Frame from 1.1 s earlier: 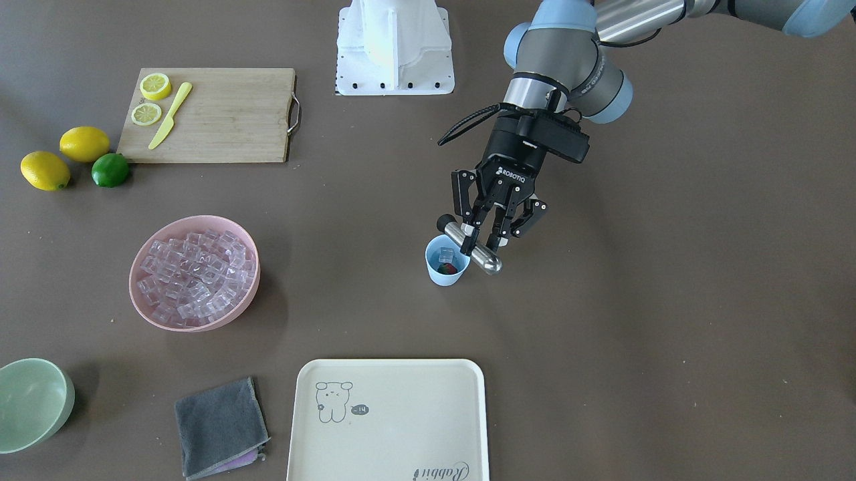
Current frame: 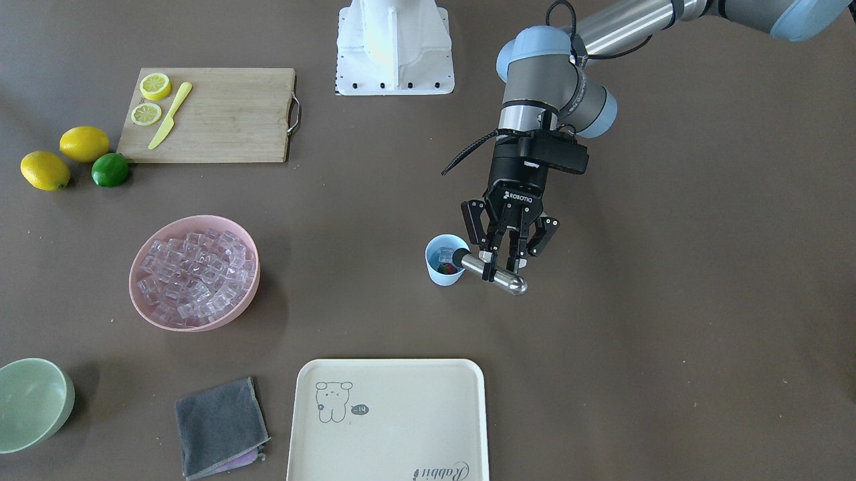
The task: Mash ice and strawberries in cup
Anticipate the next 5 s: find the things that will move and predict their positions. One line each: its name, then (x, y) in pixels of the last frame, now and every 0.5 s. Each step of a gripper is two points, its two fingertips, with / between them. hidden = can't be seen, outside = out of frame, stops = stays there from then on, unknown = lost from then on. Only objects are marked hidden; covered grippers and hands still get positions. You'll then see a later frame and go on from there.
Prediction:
steel muddler with black tip: (490, 273) (482, 269) (474, 265) (471, 263) (471, 264) (471, 264) (466, 264) (472, 268) (498, 278) (523, 288) (593, 292)
robot's left gripper: (505, 288)/(487, 285) (494, 280)/(476, 277) (486, 278)/(469, 275) (481, 279)/(465, 277) (474, 268)/(455, 264) (484, 275)/(465, 271) (479, 281)/(461, 277) (470, 276)/(453, 273) (469, 279)/(452, 275) (495, 292)/(477, 287) (610, 327)/(592, 323)

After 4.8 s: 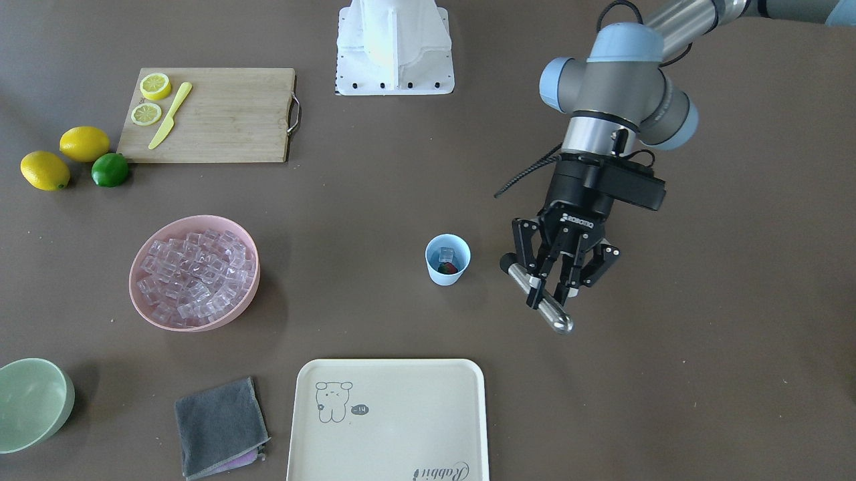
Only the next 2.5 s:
steel muddler with black tip: (538, 294) (673, 289) (721, 265) (743, 249) (724, 258) (724, 258)
robot's left gripper: (552, 317)/(532, 312) (690, 319)/(674, 317) (748, 288)/(733, 287) (755, 269)/(741, 266) (767, 279)/(732, 275) outside/(845, 281)

